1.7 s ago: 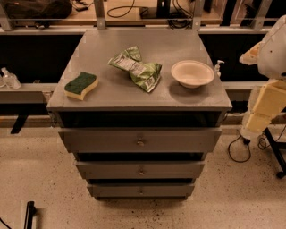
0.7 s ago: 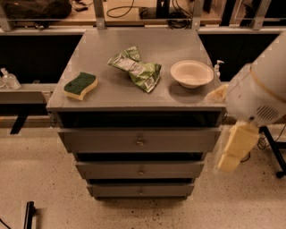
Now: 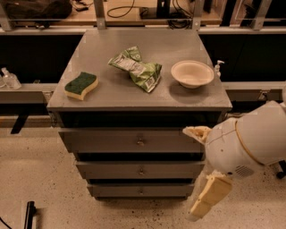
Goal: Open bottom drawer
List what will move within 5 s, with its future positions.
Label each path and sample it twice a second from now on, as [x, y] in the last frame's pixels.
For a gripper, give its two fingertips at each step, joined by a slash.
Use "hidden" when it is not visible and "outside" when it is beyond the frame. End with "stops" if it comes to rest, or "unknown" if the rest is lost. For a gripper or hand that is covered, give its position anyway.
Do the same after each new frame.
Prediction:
robot gripper with yellow fingers: [183, 131]/[191, 219] [182, 125]/[193, 211] [182, 134]/[189, 213] [183, 149]/[183, 220] [184, 165]/[177, 227] [181, 165]/[174, 223] [179, 169]/[175, 224] [178, 173]/[176, 226] [176, 176]/[175, 226] [172, 179]/[174, 227] [171, 181]/[175, 227]

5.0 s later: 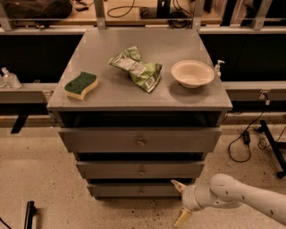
robot gripper with yellow fingers: [171, 181]/[175, 227] [169, 181]/[174, 227] [168, 184]/[177, 227] [171, 186]/[179, 227] [172, 185]/[179, 226] [172, 181]/[178, 221] [173, 178]/[177, 214] [175, 178]/[177, 214] [175, 179]/[175, 211] [174, 181]/[173, 206] [173, 183]/[172, 201]

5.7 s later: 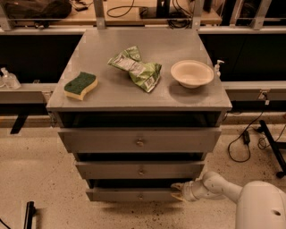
robot gripper with yellow fingers: [171, 186]/[171, 194] [170, 186]/[170, 200] [169, 186]/[170, 213] [171, 181]/[174, 216] [170, 180]/[173, 215] [167, 184]/[169, 211] [166, 188]/[168, 204] [166, 190]/[168, 201] [166, 196]/[168, 206] [166, 199]/[169, 213] [166, 187]/[174, 223]

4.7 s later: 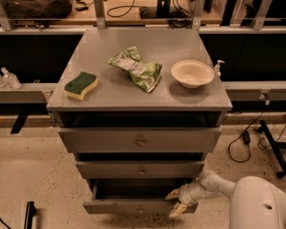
robot gripper with yellow fingers: [166, 199]/[170, 217] [166, 187]/[174, 224] [167, 187]/[174, 226] [163, 195]/[168, 225] [162, 198]/[166, 216] [162, 201]/[165, 210] [162, 205]/[164, 213] [162, 207]/[164, 214] [161, 208]/[164, 214] [161, 208]/[165, 218] [159, 207]/[168, 227]

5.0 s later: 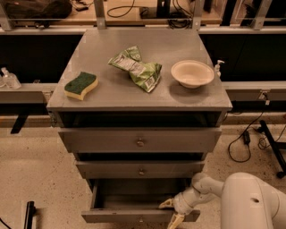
robot gripper with yellow fingers: [159, 207]/[168, 227] [160, 198]/[176, 227] [161, 200]/[177, 227] [161, 205]/[174, 227] [161, 209]/[168, 227] [161, 212]/[164, 227] [161, 213]/[164, 225] [161, 214]/[164, 226] [161, 215]/[164, 227] [161, 210]/[173, 227] [164, 199]/[178, 227]

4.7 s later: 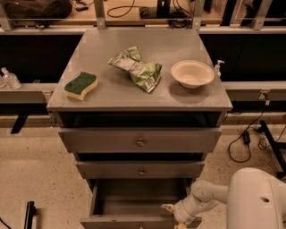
robot gripper with yellow fingers: [161, 206]/[176, 227] [165, 196]/[179, 227] [165, 193]/[176, 226] [163, 193]/[170, 221] [161, 192]/[164, 216] [163, 199]/[163, 204] [165, 201]/[166, 204] [165, 202]/[165, 205] [162, 203]/[163, 206] [160, 206]/[161, 208] [157, 209]/[158, 212]

